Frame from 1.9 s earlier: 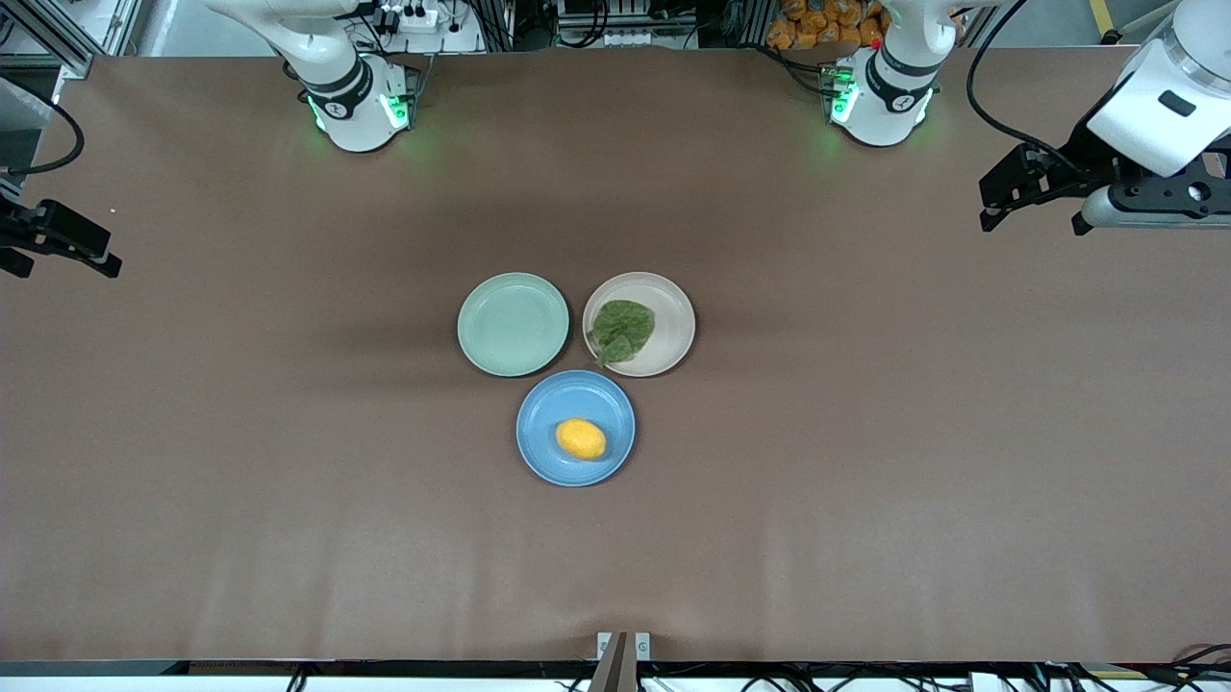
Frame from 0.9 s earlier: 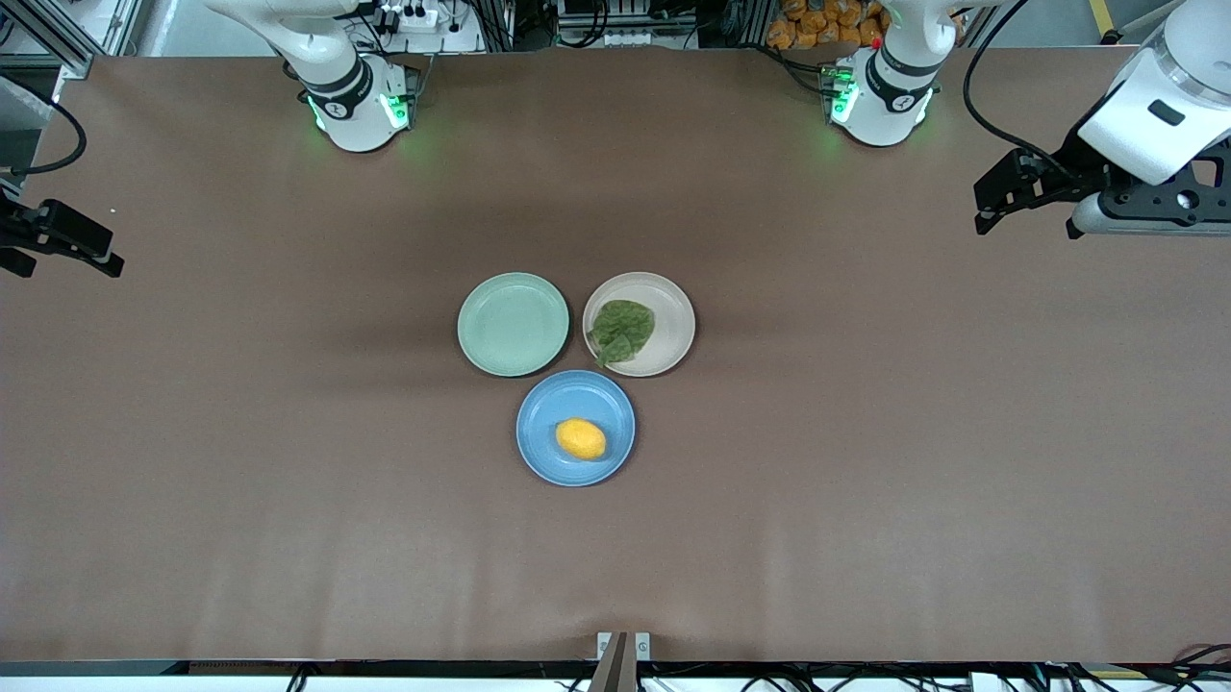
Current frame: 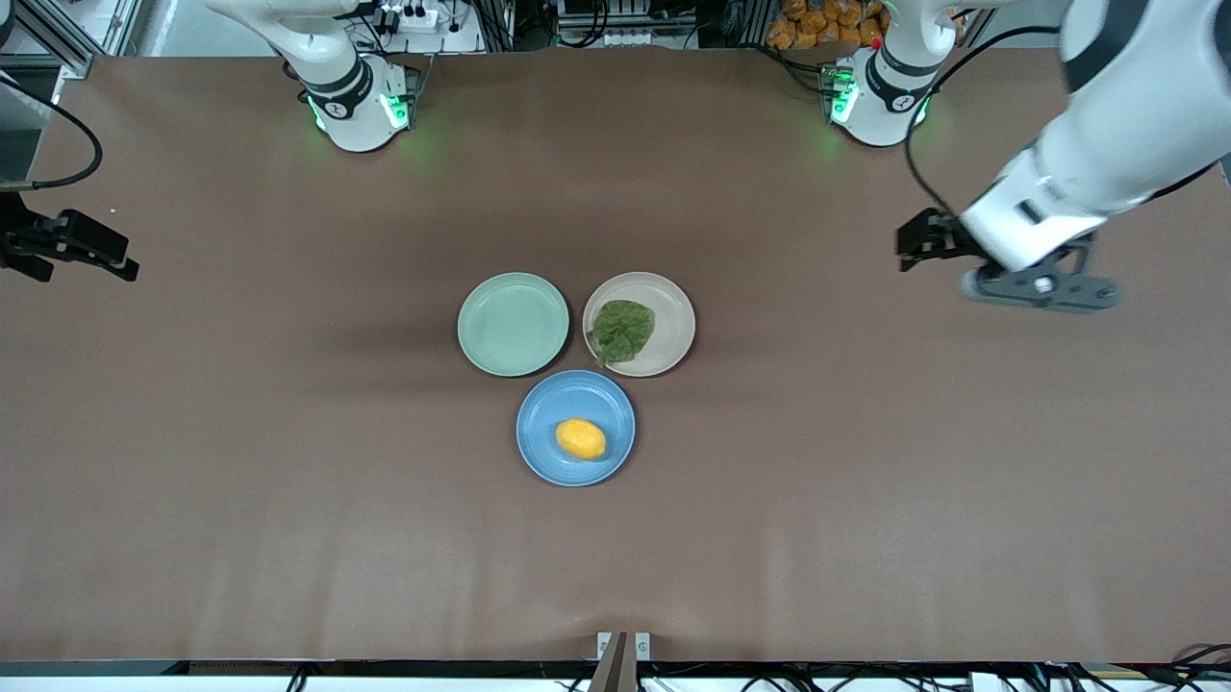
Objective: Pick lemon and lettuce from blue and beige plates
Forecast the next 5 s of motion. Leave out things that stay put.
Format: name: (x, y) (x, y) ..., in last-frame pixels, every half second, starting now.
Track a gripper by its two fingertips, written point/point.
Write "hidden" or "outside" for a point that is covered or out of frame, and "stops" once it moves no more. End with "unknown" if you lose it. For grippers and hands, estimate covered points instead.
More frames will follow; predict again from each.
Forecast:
robot's left gripper: (906, 266)/(982, 275) (820, 286)/(888, 299) (741, 319)/(801, 329) (712, 341)/(770, 344) (633, 318)/(686, 320) (605, 322)/(655, 322) (603, 329)/(652, 328) (600, 328)/(648, 327) (600, 331)/(646, 330) (613, 335)/(624, 335) (624, 329)/(626, 329)
robot's right gripper: (54, 274)/(133, 274) (104, 297)/(179, 300) (234, 336)/(295, 358) (349, 349)/(389, 392) (429, 355)/(448, 411) (480, 369)/(490, 426) (518, 393)/(522, 450) (550, 414)/(553, 469) (563, 411)/(568, 463) (572, 412)/(577, 463) (577, 411)/(582, 461)

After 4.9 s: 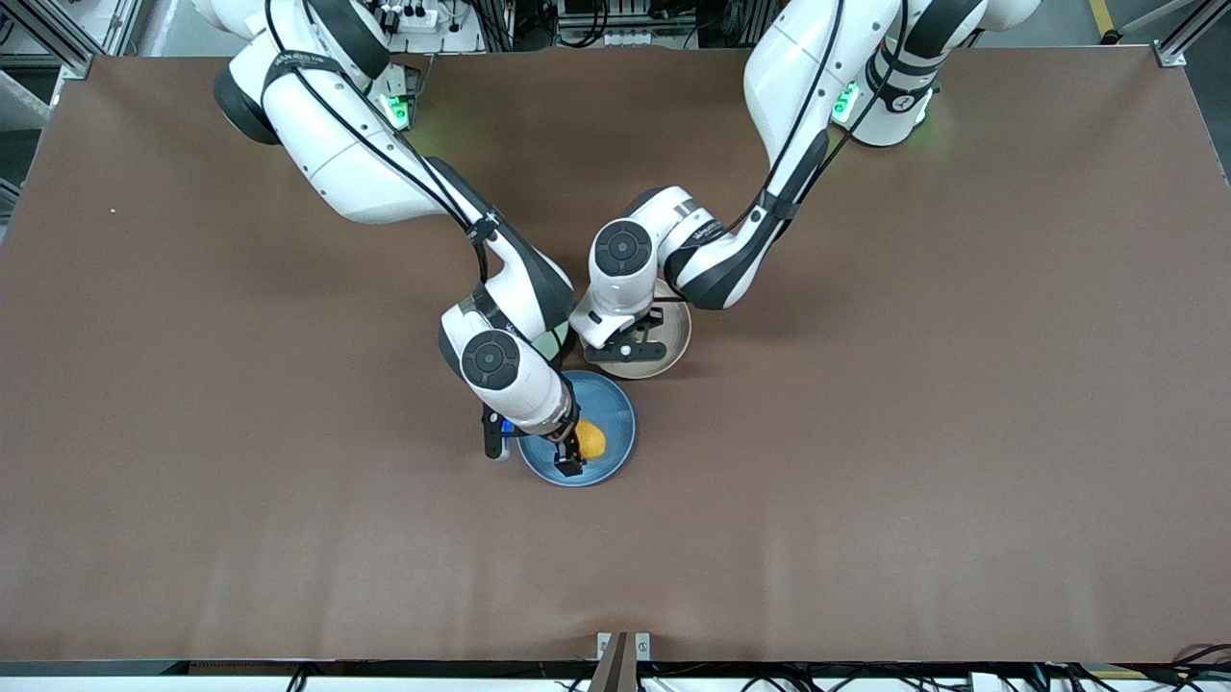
yellow lemon: (581, 438) (581, 438) (581, 438) (581, 438) (527, 430) (473, 421) (398, 404) (306, 379) (259, 368) (263, 375) (296, 390)
green lettuce leaf: hidden hidden hidden hidden hidden (881, 377) (897, 385) (919, 397) (927, 403) (921, 411) (871, 423)
robot's left gripper: (622, 332)/(623, 332) (643, 316)/(645, 316) (671, 313)/(672, 313) (722, 329)/(723, 329) (774, 346)/(776, 346) (841, 369)/(843, 369) (894, 392)/(896, 392) (913, 402)/(915, 402) (928, 404)/(930, 404) (922, 403)/(944, 406) (903, 399)/(966, 407)
robot's right gripper: (575, 412)/(581, 462) (578, 411)/(585, 459) (586, 417)/(592, 450) (585, 423)/(590, 456) (562, 422)/(574, 456) (490, 412)/(516, 437) (381, 381)/(416, 397) (300, 368)/(340, 373) (224, 351)/(265, 352) (251, 365)/(289, 366) (288, 385)/(321, 385)

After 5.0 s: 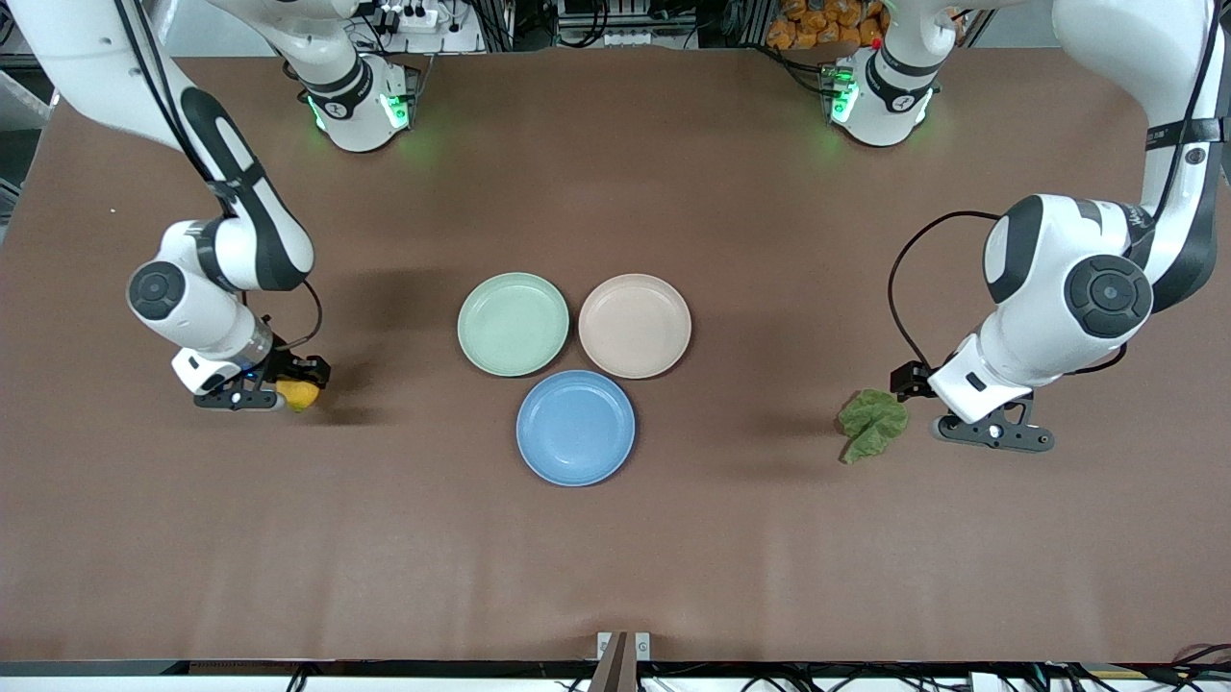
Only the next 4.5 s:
robot's left gripper: (903, 399)/(966, 407) (895, 375)/(960, 377) (905, 332)/(970, 331) (921, 316)/(989, 314) (961, 297)/(1036, 294) (978, 242)/(1059, 246) (996, 226)/(1080, 232) stops
robot's right gripper: (288, 384)/(321, 385) (295, 389)/(332, 389) (274, 390)/(322, 391) (234, 360)/(289, 363) (175, 341)/(240, 345) (112, 323)/(185, 330) (85, 295)/(163, 303) (38, 271)/(118, 280) (40, 287)/(121, 295) (36, 287)/(116, 296)

